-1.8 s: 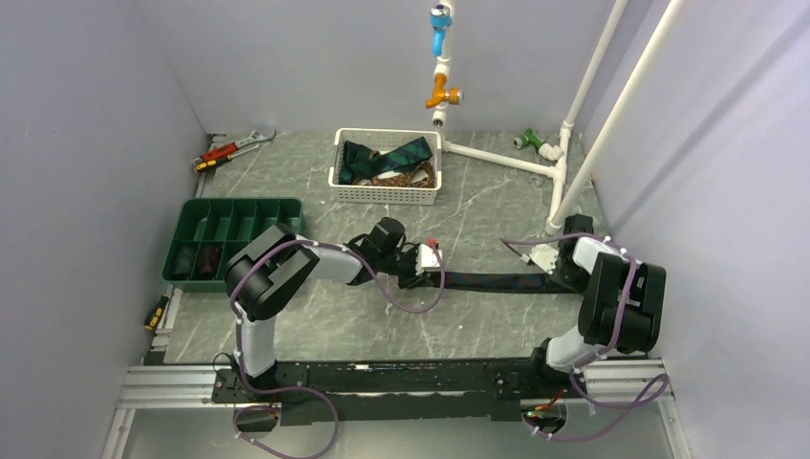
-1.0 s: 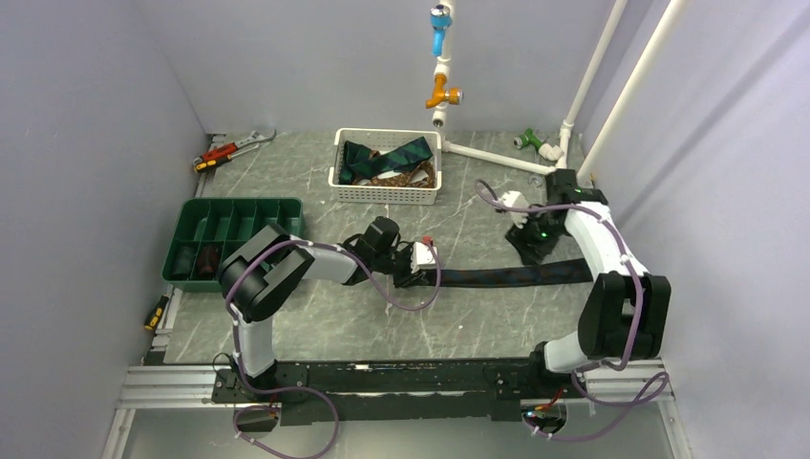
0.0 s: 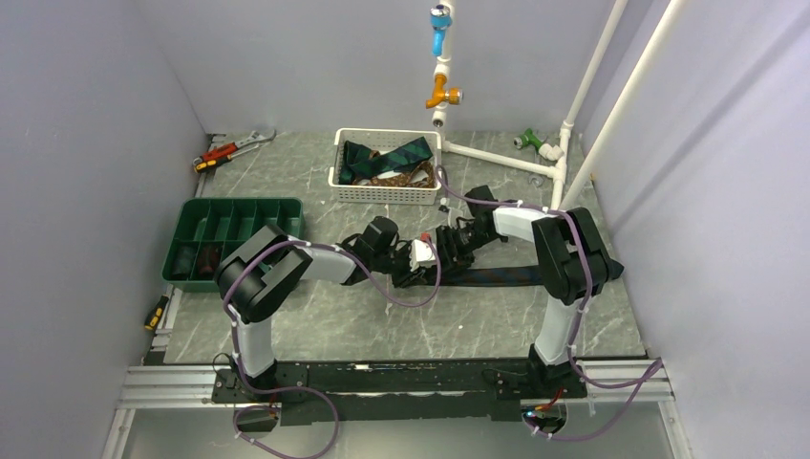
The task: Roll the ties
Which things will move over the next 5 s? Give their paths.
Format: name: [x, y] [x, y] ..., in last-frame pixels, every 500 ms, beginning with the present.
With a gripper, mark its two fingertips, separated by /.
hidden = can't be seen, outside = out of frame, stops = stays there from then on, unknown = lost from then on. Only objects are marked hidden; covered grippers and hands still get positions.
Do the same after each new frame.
robot's left gripper: [425, 273]/[426, 282] [424, 272]/[426, 282] [407, 263]/[411, 287] [413, 271]/[414, 288] [431, 268]/[431, 280] [431, 270]/[432, 283] [430, 271]/[431, 283] [431, 272]/[432, 283] [433, 272]/[433, 283] [433, 265]/[434, 285] [426, 265]/[429, 292]
robot's right gripper: [430, 275]/[437, 275] [427, 273]/[430, 273] [430, 276]/[430, 276] [430, 276]/[430, 276] [430, 276]/[430, 276] [431, 276]/[431, 276] [431, 275]/[433, 275] [451, 265]/[459, 265] [430, 265]/[437, 267] [437, 272]/[437, 272] [442, 272]/[443, 272]

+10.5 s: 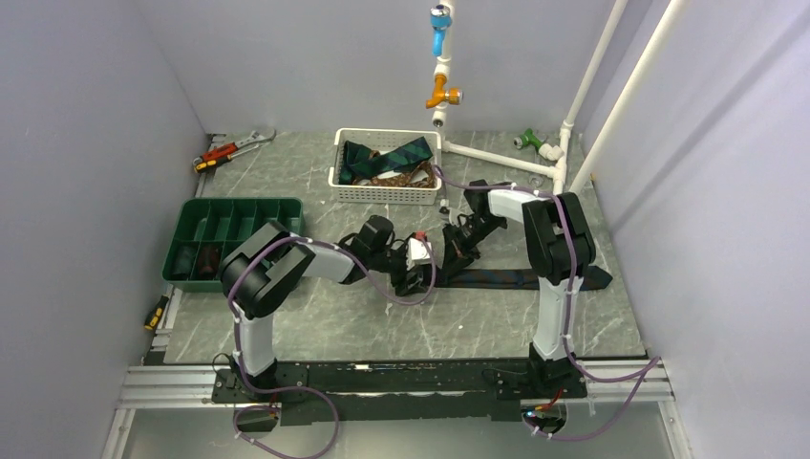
robot's right gripper: [443, 277]/[443, 277] [446, 278]/[446, 278] [440, 274]/[448, 274] [438, 265]/[449, 266] [439, 272]/[447, 272] [439, 273]/[449, 275] [446, 275]/[446, 275] [447, 275]/[447, 275] [438, 274]/[440, 274] [437, 254]/[449, 256] [435, 268]/[443, 271]

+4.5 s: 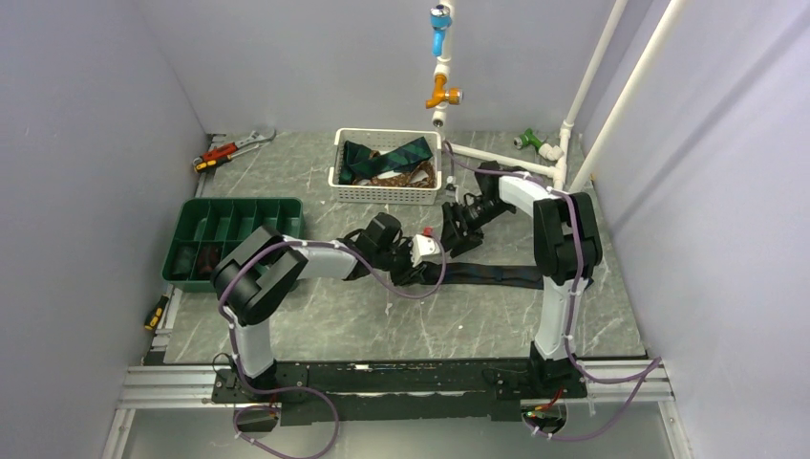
robot's left gripper: [421, 273]/[423, 280] [424, 270]/[426, 277] [418, 264]/[422, 284] [427, 255]/[432, 281] [442, 266]/[442, 279] [434, 262]/[435, 283] [434, 265]/[436, 277] [431, 266]/[433, 276] [431, 266]/[433, 276] [430, 256]/[433, 281] [440, 257]/[443, 282]
robot's right gripper: [438, 254]/[449, 256] [434, 268]/[443, 271] [439, 270]/[439, 270] [441, 270]/[442, 270] [440, 268]/[440, 268] [441, 269]/[442, 269] [441, 269]/[441, 269] [440, 259]/[450, 260] [437, 265]/[442, 266] [447, 266]/[447, 266] [459, 273]/[459, 273]

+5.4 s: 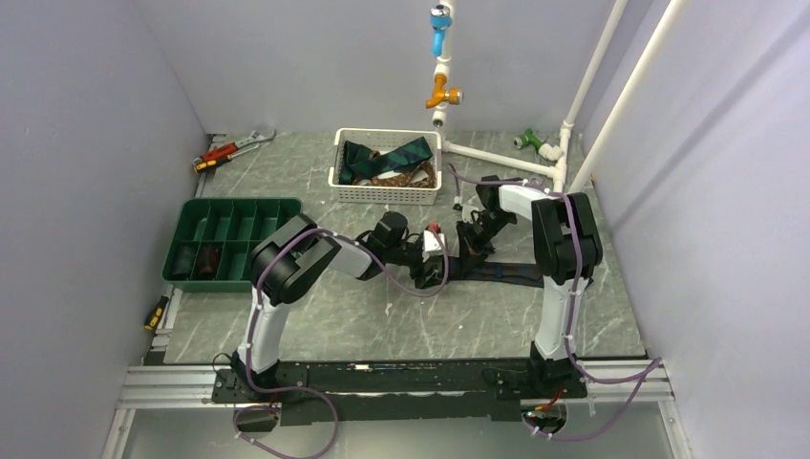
dark blue patterned tie: [513, 273] [513, 273] [505, 271] [500, 270] [500, 270] [500, 270] [500, 270] [501, 270] [497, 270] [489, 270] [483, 270]
robot's right gripper: [458, 273]/[459, 273] [454, 273]/[454, 273] [446, 260]/[455, 260] [435, 265]/[446, 266] [441, 266]/[441, 266] [452, 270]/[452, 270] [461, 273]/[462, 273] [461, 273]/[462, 273] [446, 275]/[446, 275] [443, 275]/[443, 275] [435, 272]/[437, 273]

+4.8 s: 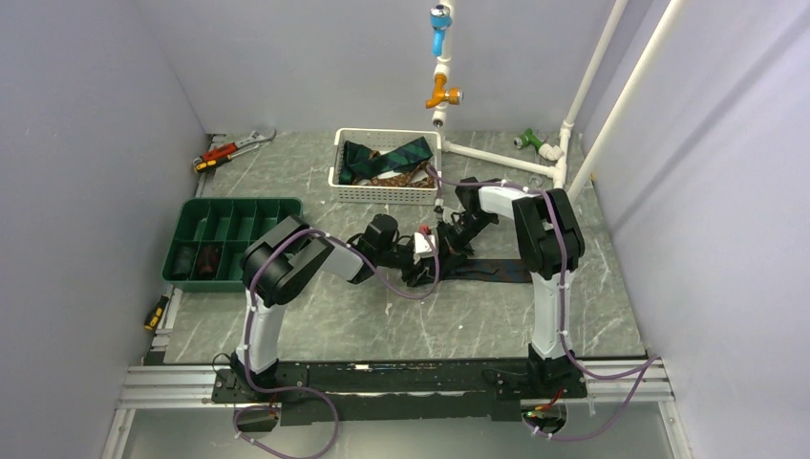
robot's right gripper: [436, 274]/[437, 274] [437, 266]/[445, 267] [427, 260]/[436, 262] [440, 263]/[440, 263] [451, 267]/[452, 267] [451, 266]/[452, 266] [444, 261]/[455, 261] [435, 258]/[446, 260] [438, 260]/[441, 261] [446, 263]/[447, 263] [460, 268]/[461, 268]

